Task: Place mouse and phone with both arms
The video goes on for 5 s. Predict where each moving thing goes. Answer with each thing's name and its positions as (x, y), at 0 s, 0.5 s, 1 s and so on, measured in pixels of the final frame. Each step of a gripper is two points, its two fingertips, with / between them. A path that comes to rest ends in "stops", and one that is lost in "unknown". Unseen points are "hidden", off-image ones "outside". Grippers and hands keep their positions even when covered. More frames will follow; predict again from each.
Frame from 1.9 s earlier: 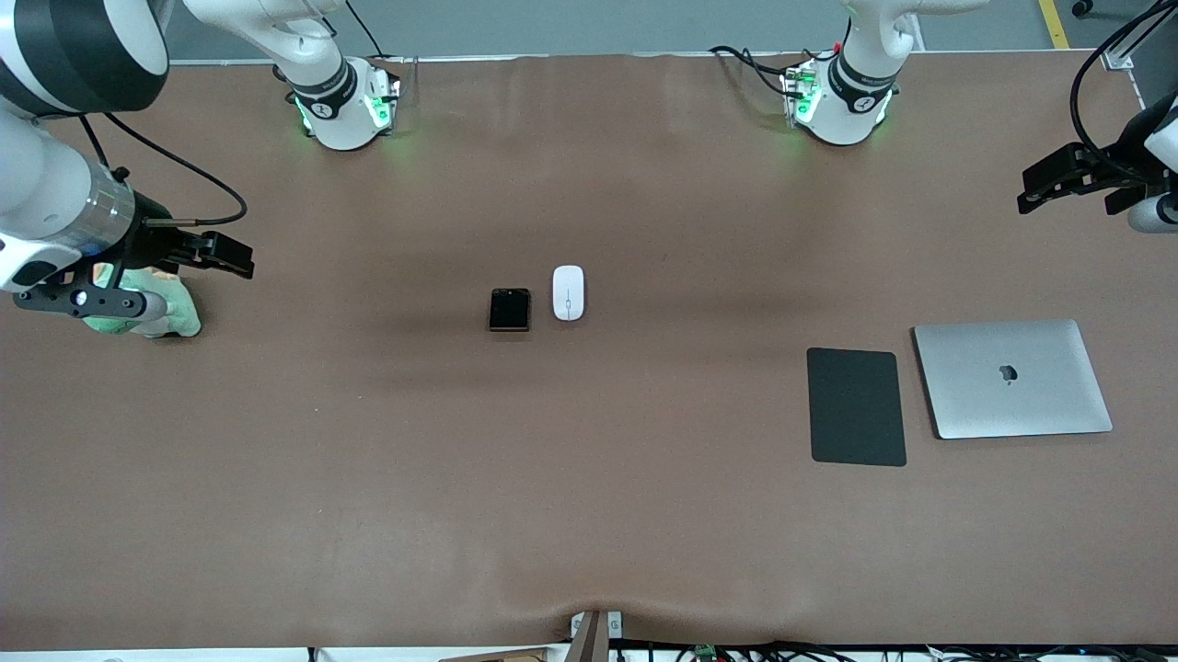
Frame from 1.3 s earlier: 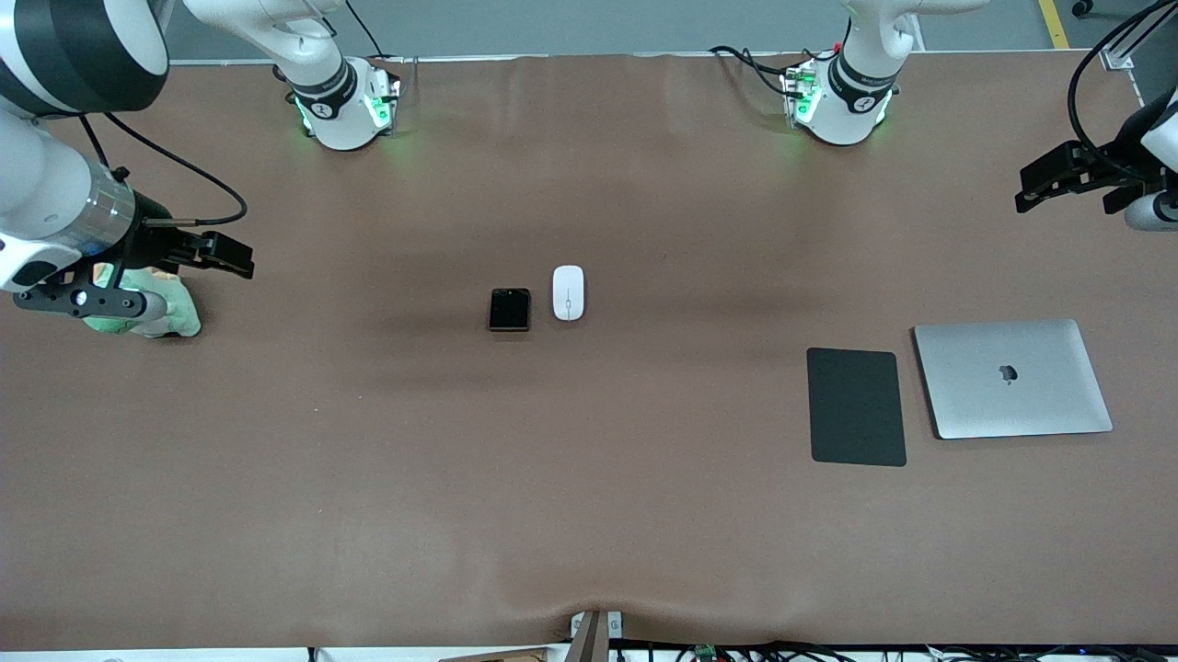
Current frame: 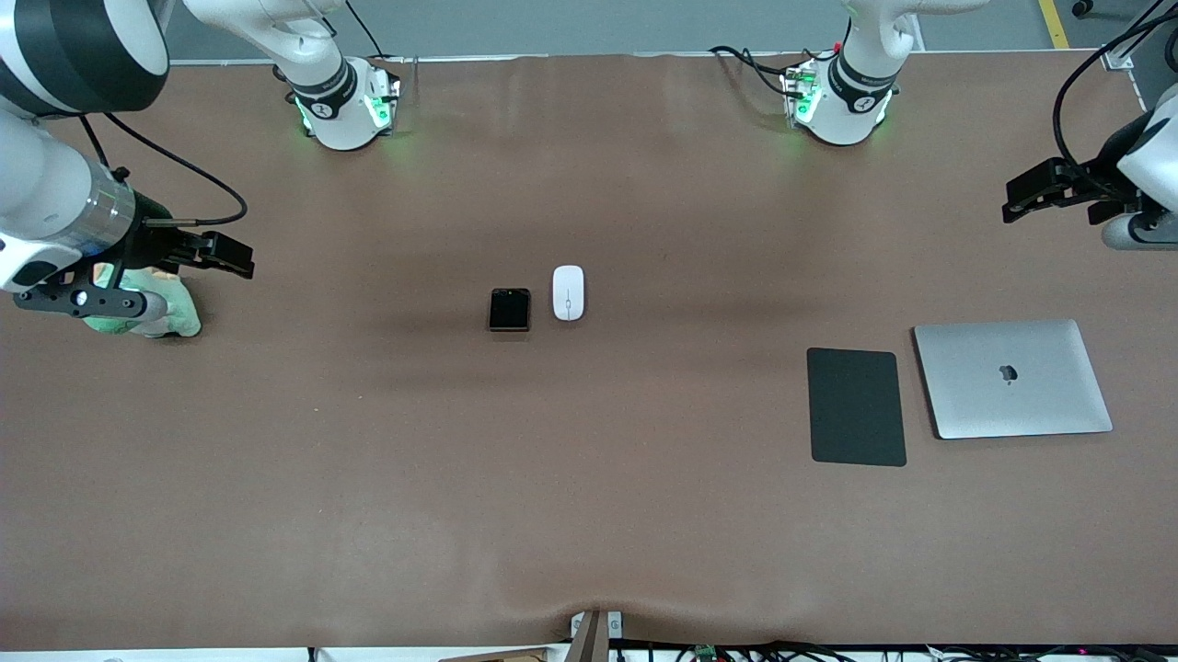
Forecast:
robot's left gripper: (1008, 216)/(1087, 217) (983, 218)/(1060, 222) (966, 219)/(1041, 223) (957, 222)/(1031, 227) (912, 248)/(982, 248) (842, 271)/(906, 264) (784, 272)/(844, 261) (757, 280)/(814, 267) (706, 277)/(760, 266) (634, 269)/(685, 257) (594, 271)/(642, 260)

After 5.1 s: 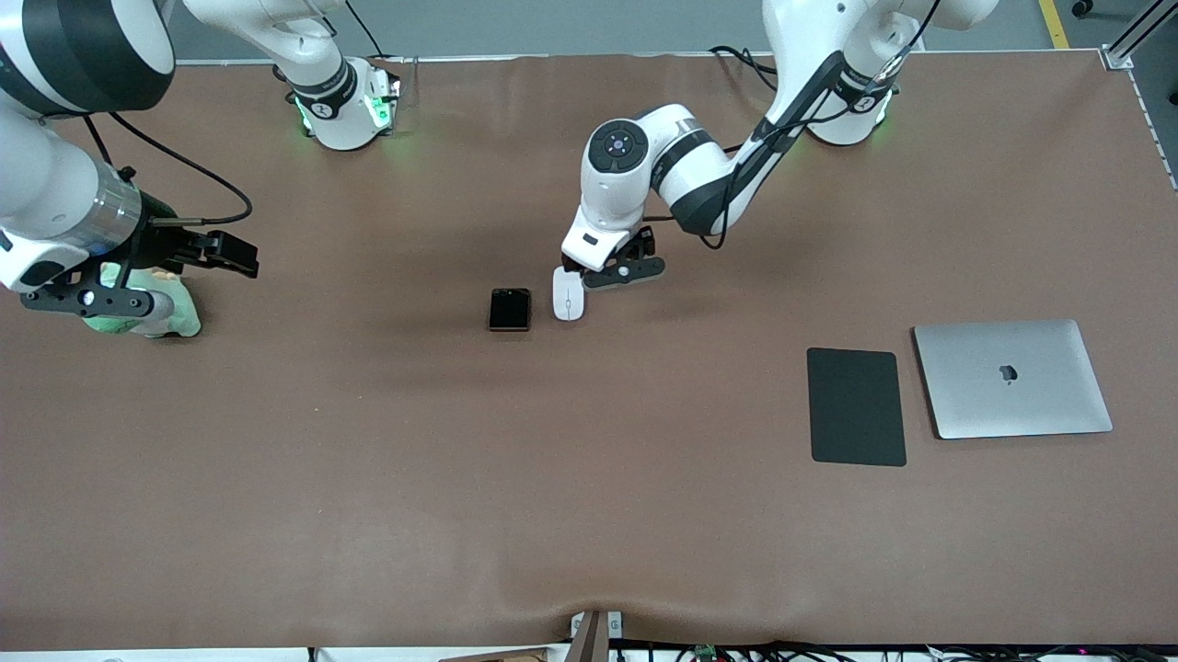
white computer mouse: (569, 292) (569, 292) (569, 292) (569, 292) (569, 292) (570, 303) (588, 319) hidden hidden hidden hidden
robot's left gripper: (583, 273)/(631, 263) (565, 273)/(612, 267) (550, 274)/(596, 269) (544, 278)/(589, 274) (549, 279)/(593, 275) (555, 291)/(584, 288) (563, 306)/(594, 302) (653, 345)/(687, 336) (803, 376)/(840, 370) (848, 382)/(883, 380) (842, 394)/(875, 392)
robot's right gripper: (185, 265)/(254, 269) (185, 265)/(254, 269) (185, 265)/(254, 269) (185, 265)/(254, 268) (189, 261)/(258, 265) (203, 261)/(272, 262) (328, 282)/(393, 275) (390, 306)/(450, 298) (437, 325)/(491, 316) (473, 315)/(522, 305) (479, 307)/(525, 300)

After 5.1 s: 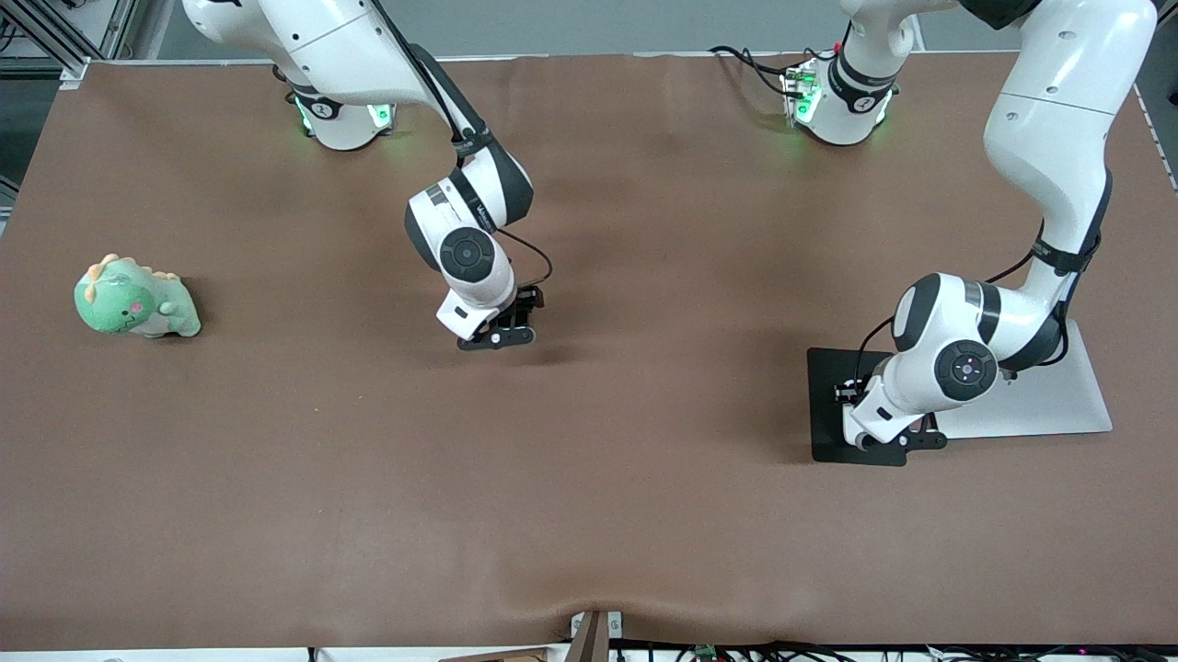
small black phone: (510, 309) (510, 309) (510, 309) (510, 309) (498, 302) (456, 278) (415, 254) (352, 251) (236, 300) (241, 326) (254, 331)
robot's left gripper: (841, 397)/(874, 396) (837, 411)/(869, 410) (830, 415)/(875, 414) (849, 423)/(903, 422) (887, 392)/(950, 388) (934, 345)/(1001, 344) (992, 303)/(1065, 307) (1011, 244)/(1088, 251) (1012, 202)/(1089, 211) (1012, 194)/(1090, 201) (1021, 198)/(1098, 199)
robot's right gripper: (479, 308)/(525, 302) (481, 305)/(527, 302) (487, 304)/(532, 301) (487, 308)/(532, 305) (481, 297)/(518, 295) (443, 276)/(485, 277) (418, 255)/(460, 256) (314, 242)/(361, 244) (215, 299)/(258, 298) (221, 326)/(260, 326) (234, 330)/(271, 330)

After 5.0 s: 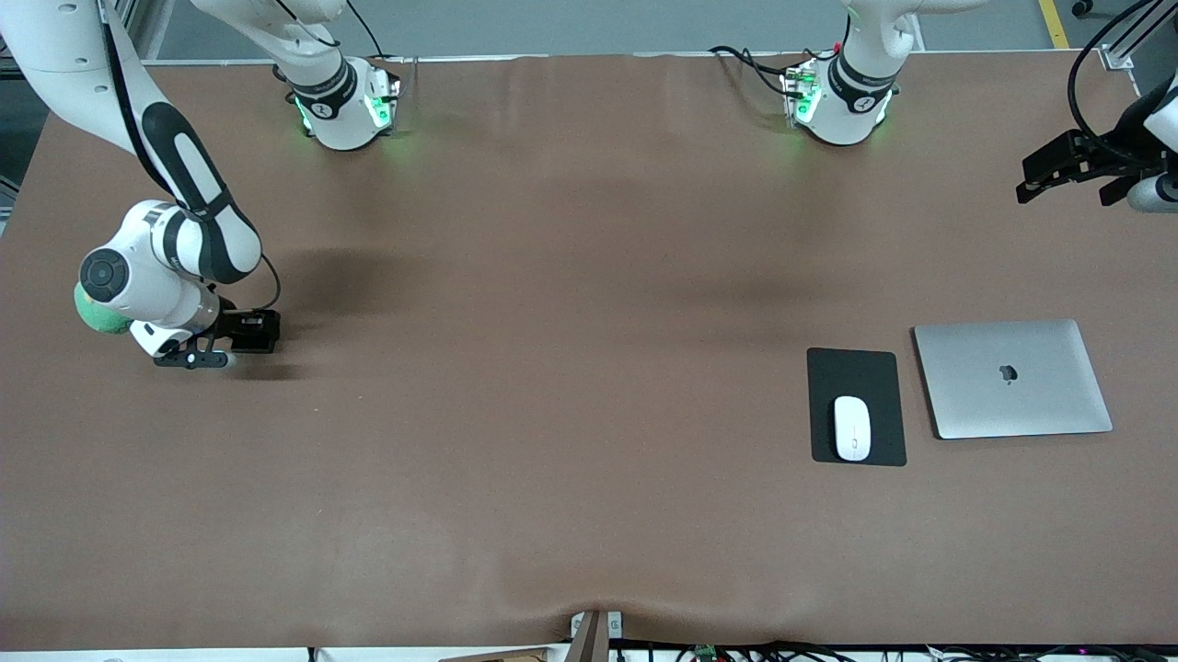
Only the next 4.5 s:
robot's left gripper: (1021, 198)/(1098, 199) (1025, 211)/(1103, 213) (1024, 212)/(1102, 214) (1022, 211)/(1101, 213) (1021, 211)/(1100, 213) (1021, 211)/(1100, 213) (1020, 210)/(1099, 213) (1011, 209)/(1089, 213) (1003, 224)/(1082, 228) (1001, 225)/(1081, 229)
robot's right gripper: (234, 330)/(271, 330) (189, 336)/(238, 332) (91, 314)/(156, 301) (153, 282)/(222, 271) (117, 275)/(191, 264) (79, 277)/(152, 267) (81, 286)/(154, 275) (70, 286)/(142, 277) (81, 266)/(154, 257) (82, 255)/(158, 244)

